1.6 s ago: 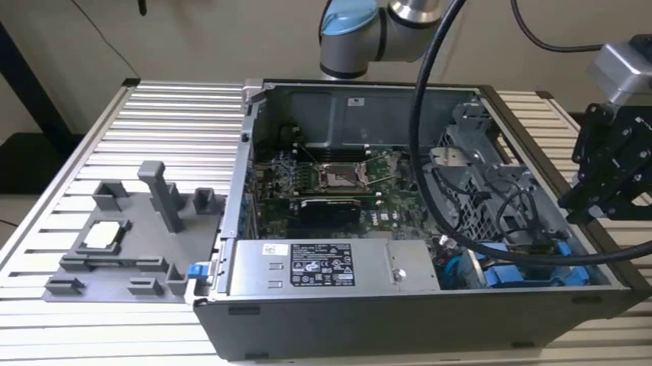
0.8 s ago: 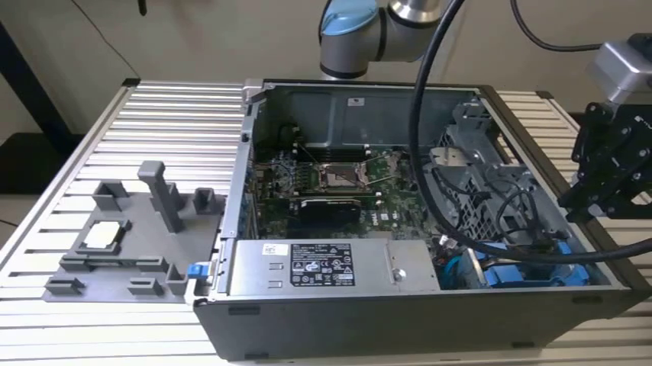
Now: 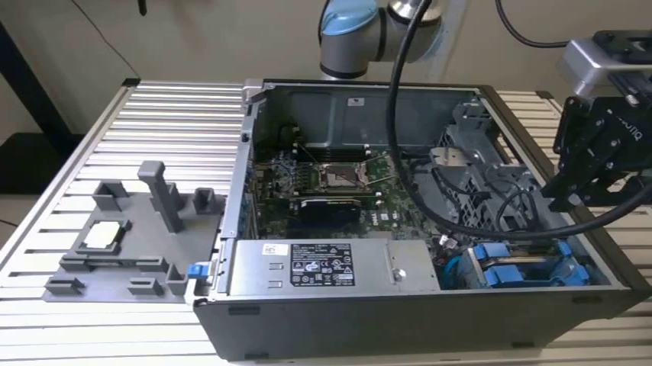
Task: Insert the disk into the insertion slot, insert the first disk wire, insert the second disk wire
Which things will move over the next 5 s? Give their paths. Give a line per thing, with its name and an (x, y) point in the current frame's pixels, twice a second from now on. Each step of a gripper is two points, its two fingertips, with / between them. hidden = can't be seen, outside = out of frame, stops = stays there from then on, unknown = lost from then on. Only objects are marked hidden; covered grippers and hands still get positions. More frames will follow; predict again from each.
gripper: (553, 193)/(560, 206) (542, 188)/(549, 201) (539, 188)/(546, 201) (537, 187)/(544, 200) (536, 185)/(543, 198) (532, 184)/(539, 196) (523, 184)/(530, 196) (511, 184)/(518, 197) (505, 185)/(512, 198) (496, 187)/(503, 199) (488, 188)/(495, 200)

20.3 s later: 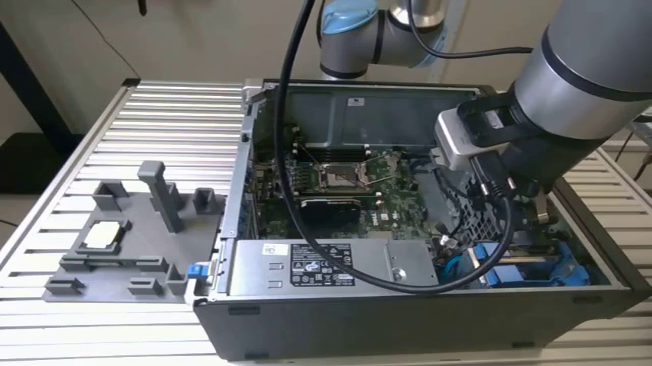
gripper: (478, 194)/(484, 205) (480, 195)/(486, 206) (480, 196)/(486, 207) (482, 199)/(484, 203) (482, 199)/(484, 204) (484, 202)/(486, 206) (488, 210)/(490, 214) (492, 220)/(495, 224) (498, 230)/(500, 234) (503, 221)/(506, 226) (496, 205)/(506, 220)

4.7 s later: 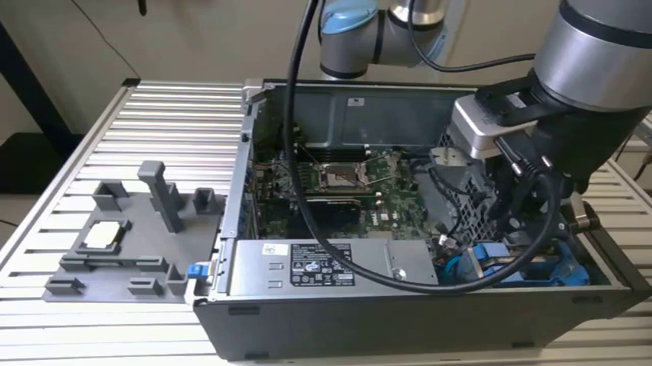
black disk wire: (453, 188) (453, 188) (453, 188) (453, 188) (453, 188) (453, 188) (453, 189) (453, 190) (454, 195) (460, 198) (464, 199)
gripper: (502, 217)/(506, 223) (492, 195)/(507, 219) (487, 179)/(504, 212) (485, 179)/(501, 211) (485, 187)/(495, 208) (484, 194)/(487, 201) (479, 191)/(482, 198) (481, 196)/(482, 200) (484, 207)/(486, 211) (494, 217)/(496, 221) (498, 219)/(500, 223)

